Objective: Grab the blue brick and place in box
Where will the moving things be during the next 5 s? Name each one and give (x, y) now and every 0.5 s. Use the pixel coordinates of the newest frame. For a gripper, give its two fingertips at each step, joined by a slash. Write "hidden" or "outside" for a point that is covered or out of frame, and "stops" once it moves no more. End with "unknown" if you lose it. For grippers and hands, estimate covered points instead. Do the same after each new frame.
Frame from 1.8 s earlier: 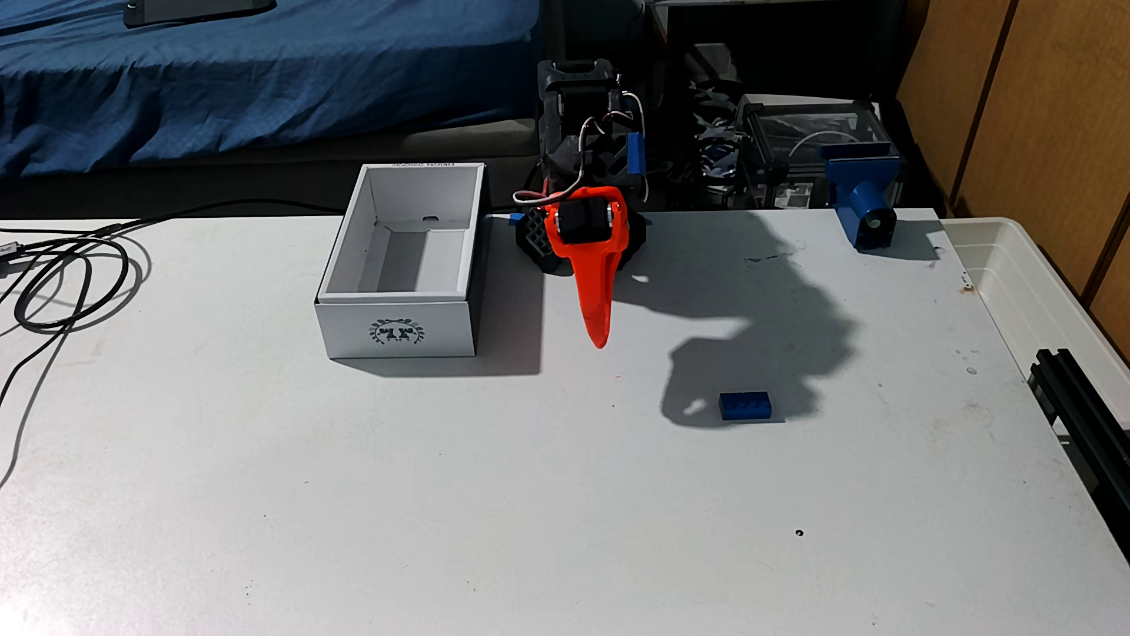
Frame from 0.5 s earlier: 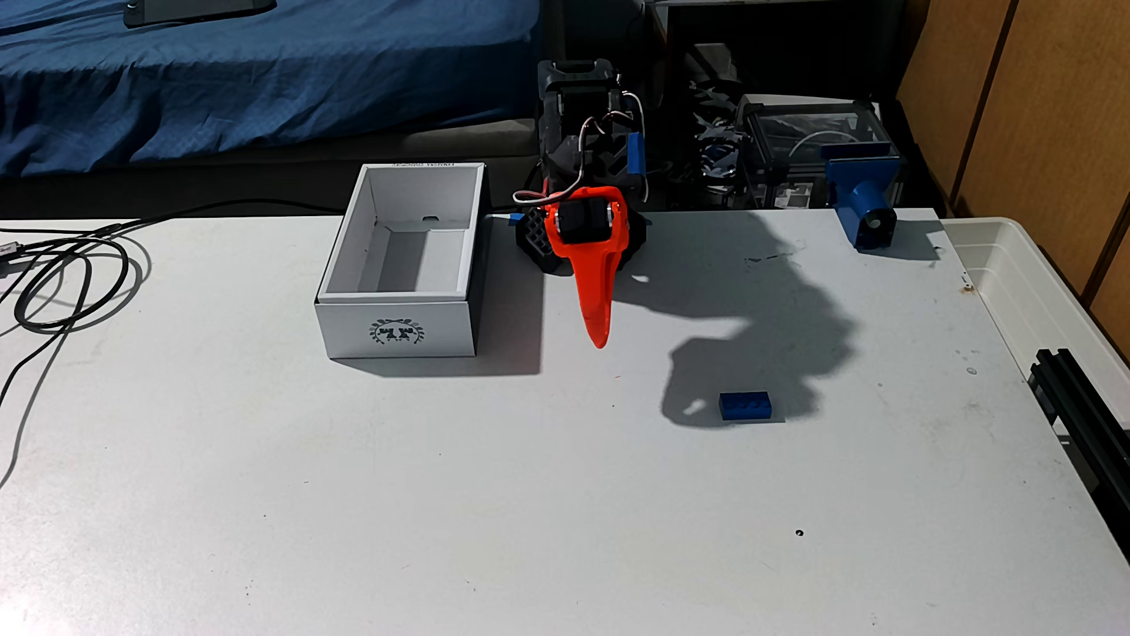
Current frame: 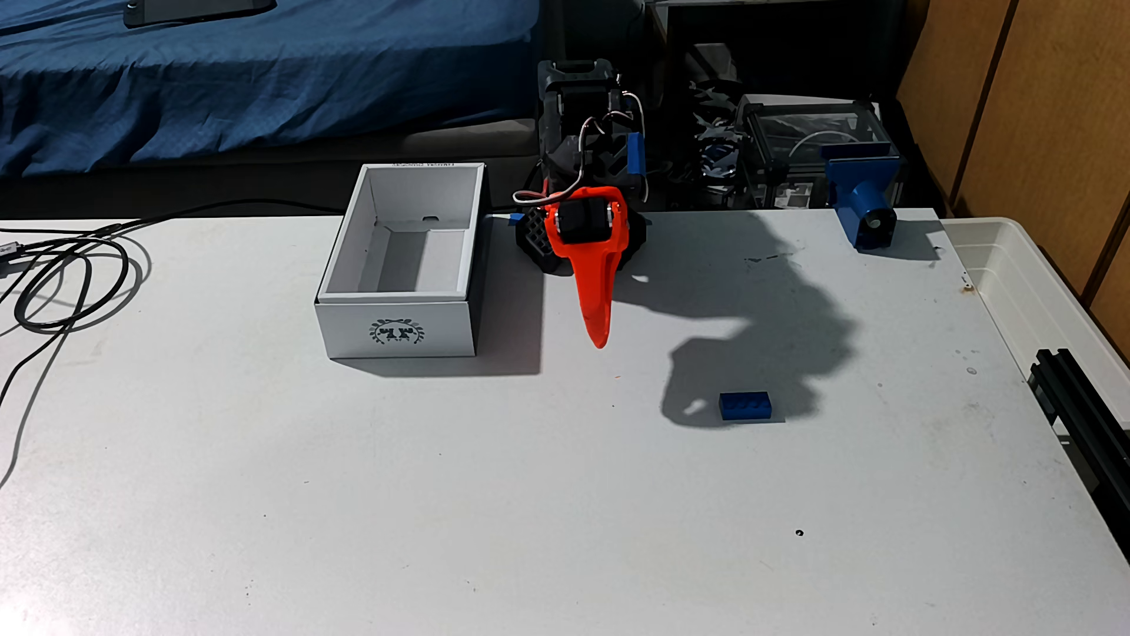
gripper: (599, 348)/(599, 348) (599, 348)/(599, 348) (599, 348)/(599, 348) (599, 348)/(599, 348) (599, 348)/(599, 348) (567, 308)/(567, 308) (554, 283)/(554, 283) (551, 292)/(551, 292) (606, 311)/(606, 311) (642, 338)/(642, 338) (665, 351)/(665, 351)

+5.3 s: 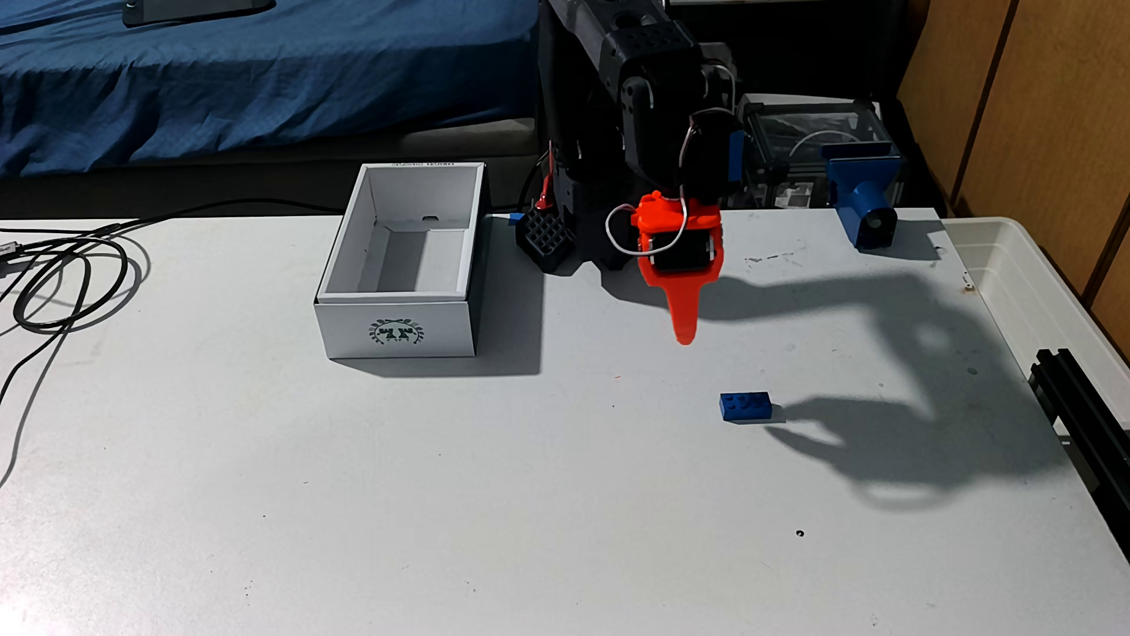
gripper: (687, 347)/(687, 347) (710, 381)/(710, 382) (712, 388)/(712, 388) (743, 370)/(743, 370) (755, 365)/(755, 365) (727, 382)/(727, 382) (734, 387)/(734, 402) (740, 386)/(741, 409) (738, 398)/(740, 423) (745, 397)/(750, 423) (746, 397)/(754, 422)

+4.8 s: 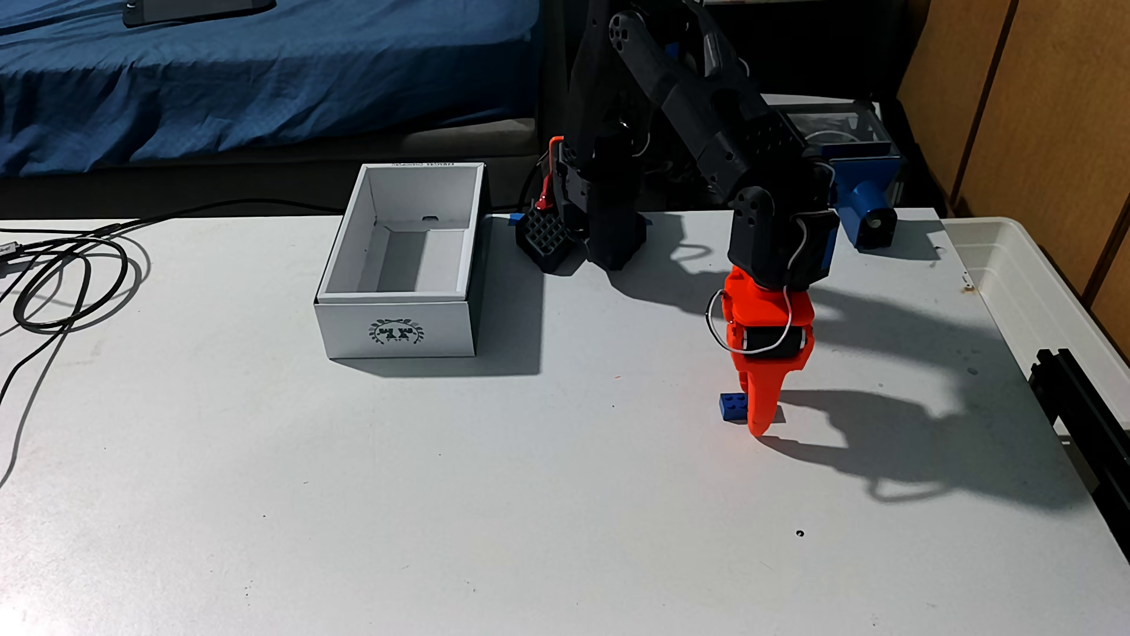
blue brick: (745, 406) (742, 400) (739, 397) (697, 373) (582, 292) (510, 276) (438, 261) hidden hidden hidden hidden
gripper: (745, 397)/(753, 422) (742, 393)/(747, 410) (737, 394)/(740, 402) (711, 384)/(712, 392) (563, 283)/(559, 288) (435, 229)/(430, 234) (416, 240)/(411, 244) (410, 253)/(394, 265) (397, 218)/(389, 223) (410, 223)/(409, 223) (488, 286)/(488, 286)

